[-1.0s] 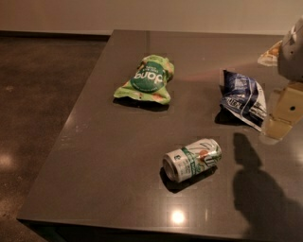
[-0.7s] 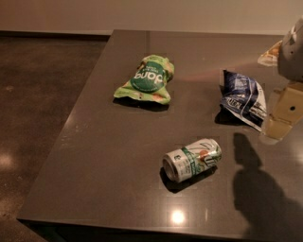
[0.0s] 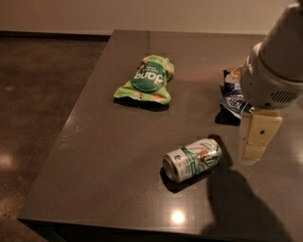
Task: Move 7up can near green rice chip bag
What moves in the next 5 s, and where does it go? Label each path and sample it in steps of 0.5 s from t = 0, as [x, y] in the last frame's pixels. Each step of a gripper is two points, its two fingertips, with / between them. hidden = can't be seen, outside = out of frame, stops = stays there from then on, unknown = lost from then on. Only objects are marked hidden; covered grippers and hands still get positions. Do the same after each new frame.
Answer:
white and green 7up can: [192, 160] [192, 160] [192, 160] [190, 158] [191, 151] [194, 141] [199, 121] [192, 105] [180, 97] [174, 102] [168, 108]
robot gripper: [247, 162]/[226, 79] [232, 176]/[205, 98] [228, 181]/[196, 109] [214, 171]/[196, 127] [211, 161]/[199, 130] [212, 151]/[204, 125] [214, 133]/[211, 111] [205, 119]/[205, 98] [192, 112]/[194, 92] [186, 117]/[188, 97] [179, 121]/[183, 101]

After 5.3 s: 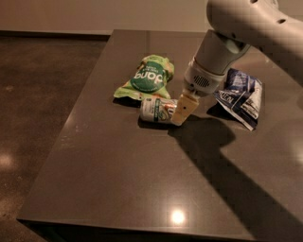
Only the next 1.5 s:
robot gripper: [175, 124]/[179, 104] [174, 126]/[180, 101] [172, 129]/[180, 98] [171, 130]/[181, 96]

